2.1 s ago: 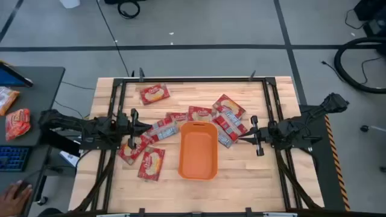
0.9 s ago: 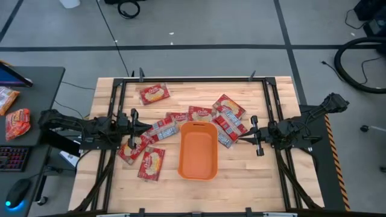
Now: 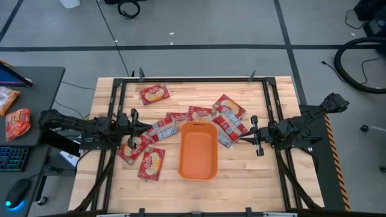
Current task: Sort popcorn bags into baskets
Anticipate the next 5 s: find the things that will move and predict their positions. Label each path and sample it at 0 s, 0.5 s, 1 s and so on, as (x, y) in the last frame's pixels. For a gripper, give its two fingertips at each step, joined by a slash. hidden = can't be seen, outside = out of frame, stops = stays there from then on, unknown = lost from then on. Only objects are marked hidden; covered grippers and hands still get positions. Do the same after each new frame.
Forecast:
red popcorn bag with blue-white label: (231, 125) (231, 125) (231, 125) (231, 125) (231, 125) (231, 125) (231, 125) (231, 123) (230, 121) (229, 118) (224, 123)
robot's left gripper: (152, 126)/(152, 127) (152, 126)/(152, 126) (149, 120)/(148, 121) (147, 117)/(147, 118) (144, 114)/(144, 114) (142, 106)/(142, 107) stops
robot's right gripper: (238, 139)/(238, 137) (238, 134)/(238, 132) (249, 103)/(250, 102) (238, 111)/(239, 110) (232, 125)/(234, 120) (228, 135)/(231, 127) (229, 136)/(231, 129) (231, 133)/(231, 132) (233, 129)/(233, 128) (235, 122)/(235, 122) (235, 122)/(235, 122)

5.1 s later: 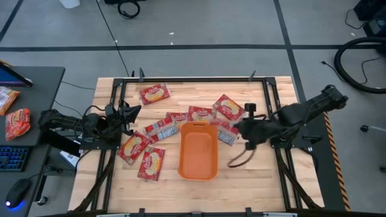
red popcorn bag with blue-white label: (223, 124) (213, 145) (210, 148) (207, 151) (204, 152) (200, 152) stops
robot's right gripper: (233, 128)/(233, 127) (221, 144)/(221, 144) (209, 149)/(209, 149) (209, 145)/(209, 145) (207, 146)/(205, 145) (204, 142)/(200, 139) (214, 132)/(213, 129) (226, 119)/(227, 115) (237, 121)/(239, 114) (239, 123)/(239, 117) (236, 123)/(237, 117)

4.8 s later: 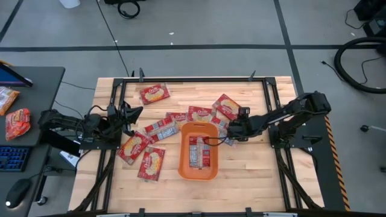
red popcorn bag: (229, 108) (229, 108) (229, 108) (229, 108) (229, 108) (228, 109) (220, 114) (212, 118) (204, 123) (201, 133) (199, 137)
robot's right gripper: (239, 124)/(239, 117) (234, 118)/(237, 112) (236, 109)/(240, 105) (235, 113)/(239, 108) (236, 109)/(237, 107) (237, 108)/(237, 108) (233, 99)/(234, 99) (225, 105)/(225, 105) (217, 123)/(217, 123) (213, 131)/(213, 131) (210, 136)/(210, 136)

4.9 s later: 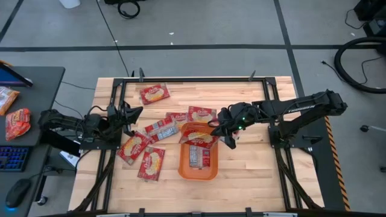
red popcorn bag: (200, 138) (197, 135) (200, 141) (201, 149) (200, 158) stops
robot's left gripper: (143, 107)/(143, 108) (143, 107)/(143, 108) (139, 104)/(139, 105) (136, 103)/(136, 103) (137, 103)/(137, 104) (143, 110)/(143, 111) (155, 122)/(155, 123) (162, 120)/(163, 125) (165, 125)/(169, 132) (169, 132)/(171, 139) (172, 130)/(175, 139)
robot's right gripper: (210, 136)/(210, 136) (208, 134)/(208, 134) (214, 141)/(214, 141) (209, 153)/(209, 153) (207, 156)/(209, 155) (219, 144)/(221, 142) (231, 133)/(233, 130) (236, 119)/(238, 115) (225, 125)/(226, 121) (222, 129)/(223, 125) (222, 129)/(223, 125)

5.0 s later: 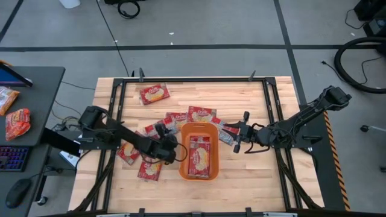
red popcorn bag with blue-white label: (162, 130) (161, 129) (158, 126) (156, 125) (156, 129) (174, 138) (195, 145) (200, 149) stops
robot's left gripper: (172, 130)/(175, 139) (170, 126)/(172, 133) (169, 128)/(170, 131) (165, 127)/(165, 128) (165, 132)/(165, 132) (177, 143)/(177, 143) (197, 147)/(197, 148) (201, 155)/(200, 155) (188, 156)/(186, 163) (144, 151)/(148, 156) (137, 146)/(141, 151)

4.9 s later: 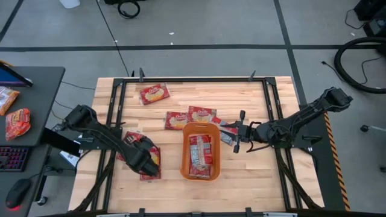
red popcorn bag: (131, 148) (131, 148) (131, 148) (130, 147) (131, 145) (151, 141) (180, 147) (193, 152) (197, 156) stops
robot's left gripper: (137, 146)/(142, 151) (137, 140)/(142, 144) (138, 139)/(143, 143) (137, 141)/(140, 143) (140, 141)/(141, 141) (161, 141)/(162, 142) (189, 155)/(189, 156) (199, 161)/(198, 161) (196, 164)/(192, 167) (163, 174)/(162, 180) (154, 175)/(153, 180)

